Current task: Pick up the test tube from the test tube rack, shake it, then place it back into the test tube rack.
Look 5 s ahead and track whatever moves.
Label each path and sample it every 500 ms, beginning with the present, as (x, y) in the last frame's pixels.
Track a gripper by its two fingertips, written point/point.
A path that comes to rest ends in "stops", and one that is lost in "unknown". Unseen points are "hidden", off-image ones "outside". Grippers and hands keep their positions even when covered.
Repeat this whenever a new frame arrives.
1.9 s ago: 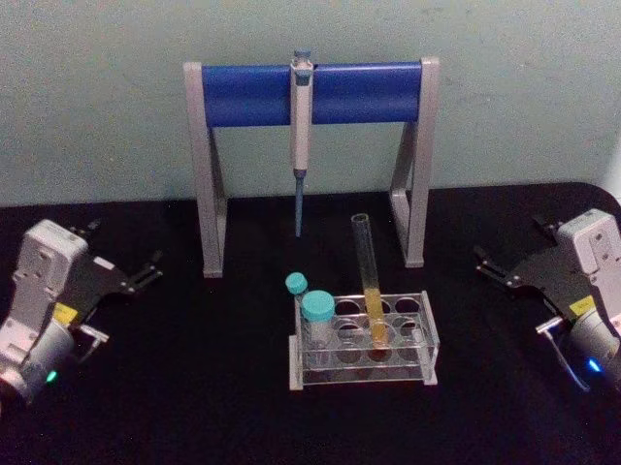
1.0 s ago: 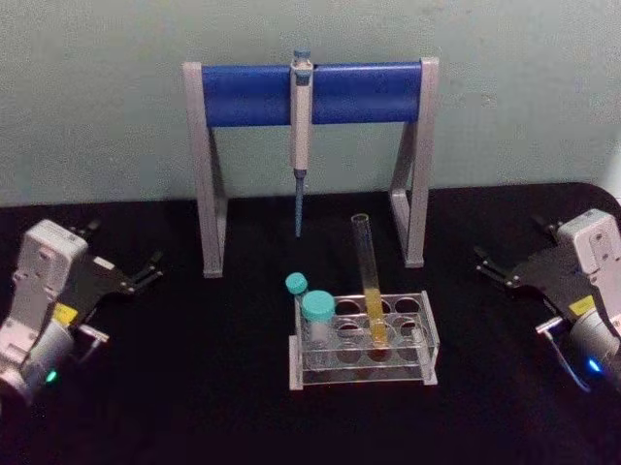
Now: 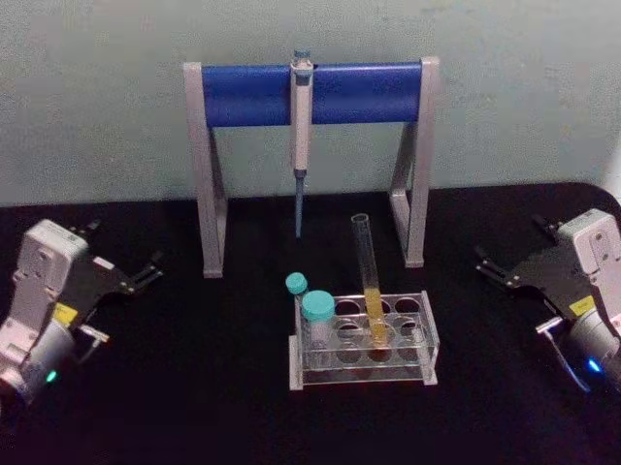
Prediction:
robot's right gripper: (482, 248)/(537, 218) (487, 236)/(545, 206) (454, 239)/(510, 202) (388, 266)/(435, 221) (358, 261)/(402, 221) (346, 256)/(389, 220) (339, 259)/(381, 223) (338, 260)/(380, 225) (341, 257)/(376, 228) (352, 248)/(367, 235) (355, 246)/(365, 238)

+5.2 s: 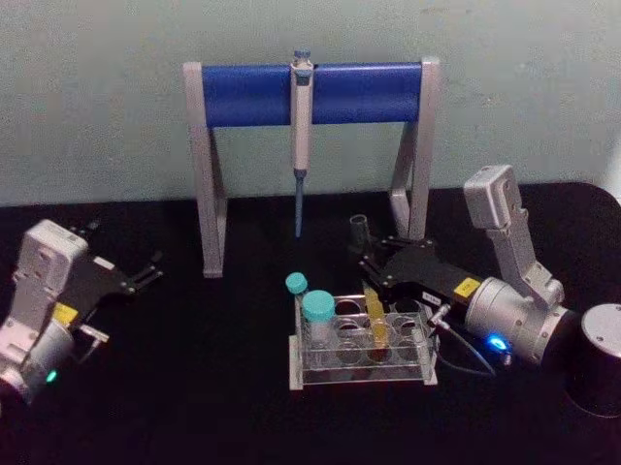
glass test tube with yellow liquid: (369, 281) (372, 273) (385, 233) (394, 196) (391, 205) (383, 240) (430, 229) (393, 198) (378, 220) (413, 229) (401, 194)
robot's right gripper: (355, 246)/(365, 238) (358, 239)/(368, 230) (372, 201)/(383, 192) (395, 157)/(408, 149) (365, 150)/(376, 141) (379, 201)/(389, 192) (419, 193)/(430, 184) (384, 162)/(395, 153) (366, 185)/(375, 176) (410, 195)/(421, 185) (394, 155)/(405, 146)

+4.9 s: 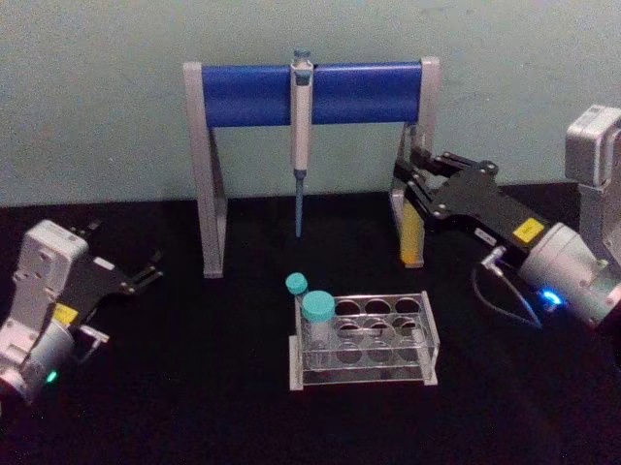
glass test tube with yellow liquid: (411, 194) (383, 212) (386, 234) (392, 225) (390, 233) (385, 244) (382, 246) (380, 254) (377, 261) (375, 268) (375, 272)
robot's right gripper: (403, 158)/(415, 149) (367, 173)/(376, 164) (397, 194)/(406, 184) (390, 186)/(400, 176) (382, 200)/(391, 190) (379, 210)/(388, 200) (377, 211)/(386, 202) (375, 215)/(384, 205) (369, 225)/(378, 215) (366, 234)/(375, 224) (365, 238)/(374, 228)

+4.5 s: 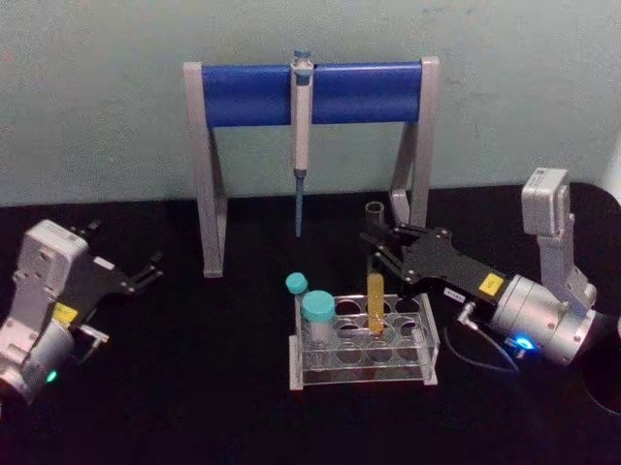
glass test tube with yellow liquid: (375, 268) (375, 272) (375, 276) (374, 280) (374, 283) (374, 285) (374, 286) (373, 286) (370, 284) stops
robot's right gripper: (366, 234)/(375, 224) (365, 238)/(374, 228) (365, 242)/(373, 233) (364, 247)/(372, 237) (363, 250)/(372, 241) (363, 253)/(371, 243) (363, 254)/(371, 244) (363, 254)/(371, 244) (361, 255)/(372, 243) (352, 264)/(378, 234) (348, 270)/(383, 230)

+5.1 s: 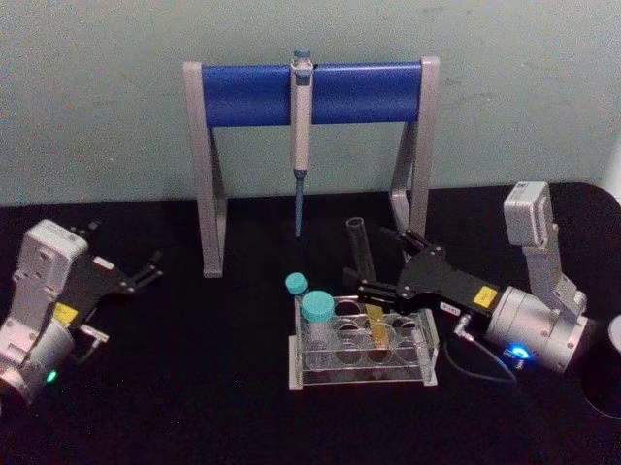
robot's right gripper: (348, 270)/(383, 230) (348, 270)/(383, 230) (361, 238)/(403, 197) (422, 203)/(479, 175) (435, 243)/(492, 223) stops

